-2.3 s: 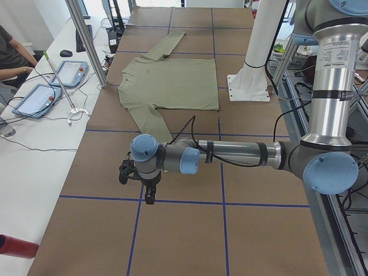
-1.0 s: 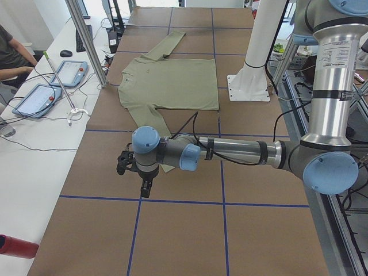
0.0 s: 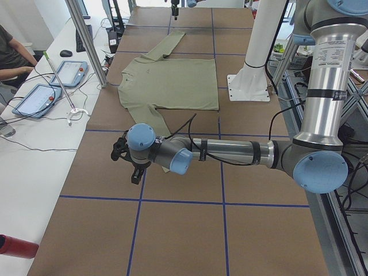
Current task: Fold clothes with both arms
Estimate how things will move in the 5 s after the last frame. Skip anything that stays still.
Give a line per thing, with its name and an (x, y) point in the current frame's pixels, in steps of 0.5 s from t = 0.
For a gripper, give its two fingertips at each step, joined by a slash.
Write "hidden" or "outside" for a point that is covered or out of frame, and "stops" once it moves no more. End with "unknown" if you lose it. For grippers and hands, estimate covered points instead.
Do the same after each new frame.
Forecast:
robot's right gripper: (176, 21)/(174, 17) (177, 27)/(174, 23) (177, 30)/(175, 25) (178, 33)/(176, 29) (179, 34)/(177, 29) (179, 34)/(177, 29) (179, 34)/(177, 30) (178, 34)/(177, 31) (178, 33)/(178, 33) (177, 33)/(177, 33) (171, 30)/(171, 30)

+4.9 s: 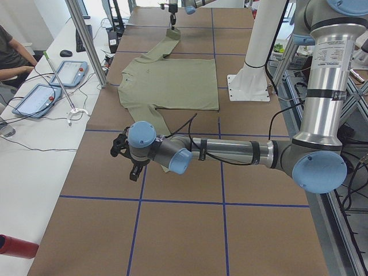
robot's left gripper: (136, 176)/(145, 158) (136, 176)/(145, 157) (136, 176)/(145, 158) (137, 177)/(145, 159) (138, 179)/(146, 161) (138, 180)/(146, 162) (138, 180)/(146, 162) (137, 179)/(145, 161) (135, 179)/(142, 161) (148, 172)/(150, 154) (166, 165)/(164, 149)
robot's right gripper: (173, 31)/(173, 31) (160, 31)/(160, 31) (149, 41)/(149, 41) (141, 56)/(141, 55) (144, 72)/(143, 72) (148, 84)/(148, 84) (145, 91)/(145, 90) (140, 92)/(139, 87) (143, 91)/(143, 84) (151, 74)/(153, 68) (159, 56)/(162, 49)

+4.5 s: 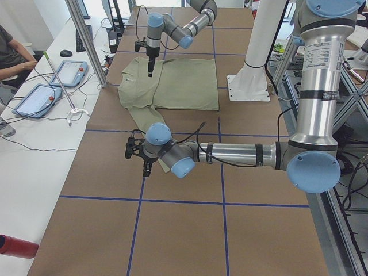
robot's left gripper: (148, 171)/(150, 154) (167, 165)/(164, 149) (172, 167)/(169, 153) (173, 171)/(169, 158) (174, 173)/(170, 159) (174, 173)/(170, 160) (175, 173)/(171, 160) (174, 171)/(171, 162) (173, 170)/(171, 163) (173, 166)/(172, 164) (173, 158)/(173, 157)
robot's right gripper: (151, 74)/(153, 67) (159, 56)/(162, 49) (167, 41)/(168, 34) (170, 36)/(170, 29) (170, 35)/(170, 29) stops

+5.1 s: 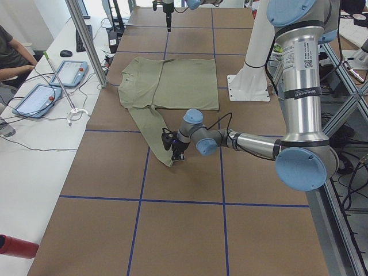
olive green long-sleeved shirt: (165, 90) (165, 89) (165, 88) (166, 85) (167, 83) stops
robot's left gripper: (173, 157)/(173, 156) (174, 133)/(173, 133) (166, 97)/(166, 97) (159, 65)/(159, 65) (152, 44)/(152, 44) (153, 35)/(153, 35) (158, 43)/(158, 42) (167, 47)/(167, 46) (170, 52)/(166, 44) (173, 62)/(169, 51) (181, 75)/(180, 64)
robot's right gripper: (170, 33)/(170, 27) (171, 32)/(171, 25) (175, 29)/(175, 23) (180, 22)/(180, 16) (182, 20)/(181, 14) (182, 20)/(181, 14) (182, 20)/(181, 14) (181, 20)/(181, 14) (181, 21)/(181, 15) (181, 23)/(180, 18) (184, 38)/(184, 33)

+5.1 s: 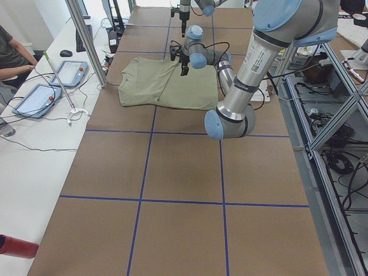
robot's left gripper: (182, 77)/(181, 65) (187, 85)/(186, 72) (187, 86)/(186, 73) (187, 86)/(187, 73) (187, 85)/(187, 73) (188, 85)/(187, 72) (188, 85)/(187, 72) (188, 84)/(187, 72) (194, 92)/(193, 80) (213, 102)/(210, 91) (214, 109)/(211, 100)
robot's right gripper: (184, 40)/(185, 35) (199, 55)/(199, 49) (211, 62)/(211, 57) (213, 63)/(213, 58) (213, 64)/(213, 58) (214, 64)/(214, 59) (214, 64)/(214, 61) (214, 62)/(214, 62) (213, 61)/(213, 61) stops

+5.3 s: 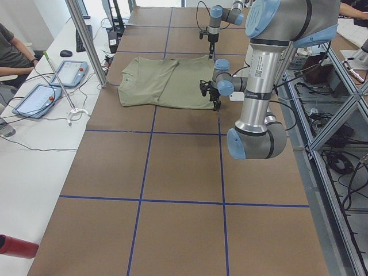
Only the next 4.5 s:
olive green long-sleeved shirt: (168, 83) (168, 83) (168, 83) (169, 82) (172, 81) (175, 80) (178, 80) (180, 81) (182, 82) (175, 83)
robot's left gripper: (214, 111)/(211, 102) (216, 111)/(212, 103) (218, 111)/(215, 104) (217, 110)/(216, 106) (217, 107)/(217, 106) (221, 96)/(221, 95) (231, 89)/(231, 89) (238, 86)/(238, 85) (220, 84)/(219, 83) (197, 83)/(197, 82)
robot's right gripper: (211, 59)/(211, 59) (210, 59)/(210, 59) (210, 59)/(210, 58) (210, 58)/(210, 58) (209, 57)/(209, 57) (212, 54)/(212, 53) (222, 48)/(222, 48) (226, 45)/(226, 45) (214, 43)/(214, 43) (196, 43)/(196, 43)

